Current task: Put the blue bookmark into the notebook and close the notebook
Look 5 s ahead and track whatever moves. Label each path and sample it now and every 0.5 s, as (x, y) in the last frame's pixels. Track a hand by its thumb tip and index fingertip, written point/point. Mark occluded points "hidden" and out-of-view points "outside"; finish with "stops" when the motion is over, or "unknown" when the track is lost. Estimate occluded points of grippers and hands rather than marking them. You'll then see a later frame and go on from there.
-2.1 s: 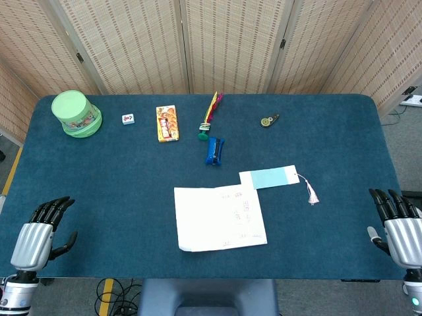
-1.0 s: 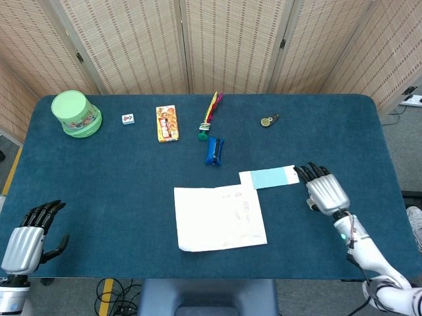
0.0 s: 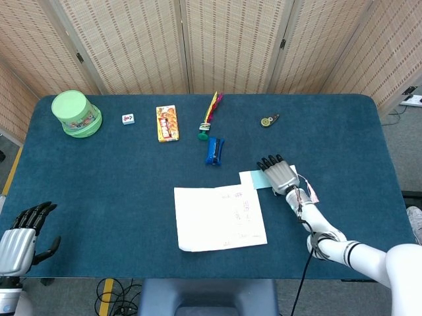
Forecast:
blue bookmark with tassel: (270, 177) (270, 177) (269, 176) (261, 175) (236, 176) (222, 184) (226, 205) (231, 217) (230, 216) (228, 216) (227, 216)
left robot hand: (59, 237)/(57, 205) (57, 237)/(54, 206) (56, 238)/(54, 206) (56, 238)/(53, 207) (56, 239)/(53, 208) (54, 240)/(51, 209) stops
right robot hand: (272, 187)/(257, 163) (270, 186)/(256, 166) (269, 184)/(256, 166) (262, 183)/(248, 166) (238, 184)/(221, 172) (223, 192)/(205, 185) (227, 212)/(211, 212) (231, 224)/(218, 228) (231, 223)/(217, 227) (229, 223)/(214, 226) (228, 222)/(212, 224)

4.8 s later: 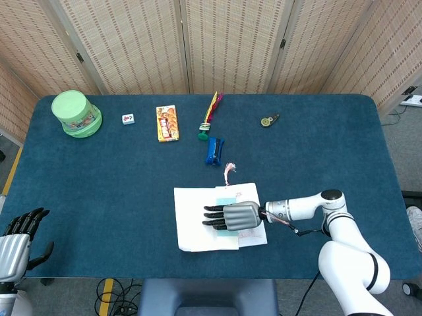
left robot hand: (53, 242)/(49, 211) (54, 241)/(52, 209) (56, 240)/(54, 209) (60, 241)/(57, 209) (61, 242)/(58, 211) (60, 243)/(58, 211) (59, 243)/(57, 212) (59, 243)/(57, 211) (61, 241)/(59, 210) (60, 241)/(57, 210) (57, 242)/(54, 211)
right robot hand: (228, 224)/(213, 227) (228, 220)/(211, 220) (231, 227)/(214, 226) (239, 247)/(224, 245) (241, 256)/(227, 254) (241, 257)/(228, 256) (241, 255)/(228, 253) (243, 251)/(229, 248) (250, 227)/(236, 219) (247, 204)/(236, 196) (243, 192)/(235, 185)

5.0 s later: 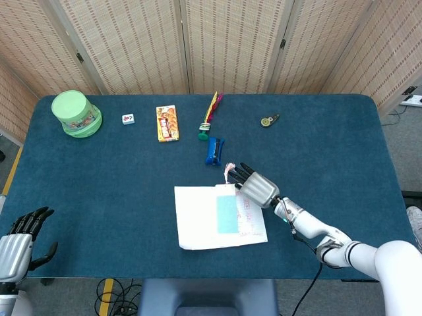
left robot hand: (57, 242)/(54, 211) (55, 242)/(53, 211) (55, 241)/(53, 210) (70, 232)/(71, 201) (113, 228)/(123, 193) (147, 226)/(163, 195) (165, 227)/(180, 204) (176, 227)/(186, 212) (178, 225)/(185, 214) (181, 223)/(186, 213) (174, 221)/(179, 209)
right robot hand: (243, 192)/(235, 185) (238, 189)/(228, 180) (239, 189)/(231, 180) (259, 185)/(247, 172) (295, 193)/(276, 166) (310, 195)/(291, 165) (313, 196)/(296, 165) stops

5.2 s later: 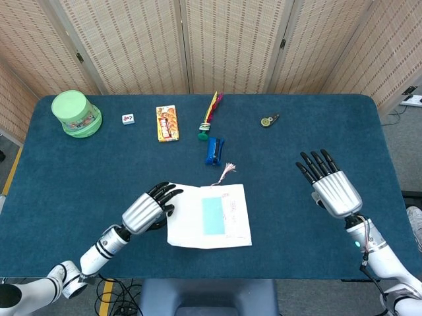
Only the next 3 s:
white notebook with yellow spine: (208, 216) (207, 216) (215, 216) (219, 216) stops
left robot hand: (169, 220)/(173, 207) (176, 218)/(184, 205) (193, 218)/(210, 198) (205, 222)/(226, 193) (205, 221)/(225, 191) (169, 211)/(181, 176) (130, 205)/(134, 166)
right robot hand: (313, 194)/(296, 163) (314, 194)/(297, 163) (317, 193)/(300, 162) (317, 193)/(302, 162) (321, 195)/(306, 162) (337, 199)/(324, 165) (352, 203)/(344, 168)

